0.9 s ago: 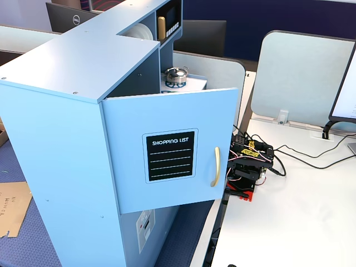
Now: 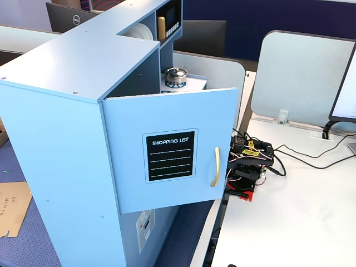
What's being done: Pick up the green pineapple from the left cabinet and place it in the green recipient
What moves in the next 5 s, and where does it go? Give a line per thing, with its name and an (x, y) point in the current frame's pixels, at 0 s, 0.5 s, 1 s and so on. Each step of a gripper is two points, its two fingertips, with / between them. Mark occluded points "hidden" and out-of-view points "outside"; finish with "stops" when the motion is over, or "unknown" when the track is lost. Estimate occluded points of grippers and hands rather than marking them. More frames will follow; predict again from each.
black robot gripper: (202, 162)/(204, 160) (196, 154)/(197, 151) (187, 146)/(190, 141) (176, 146)/(181, 137) (168, 150)/(174, 140) (161, 154)/(167, 142) (154, 155)/(159, 144) (148, 155)/(154, 145) (146, 154)/(151, 147) (145, 152)/(149, 145) (152, 146)/(156, 139)

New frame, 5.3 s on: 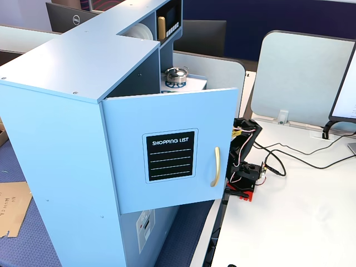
green toy pineapple: hidden (195, 92) (197, 72) (192, 64) (177, 75) (162, 86) hidden hidden hidden hidden hidden
black robot gripper: (163, 140)/(168, 133) (187, 98)/(195, 92) (189, 78)/(198, 73) (184, 70)/(193, 66) (170, 81)/(177, 76) (156, 92)/(162, 87) (150, 97)/(156, 89) (150, 97)/(155, 86) (162, 93)/(167, 84) (197, 132)/(200, 129) (205, 158)/(206, 156)

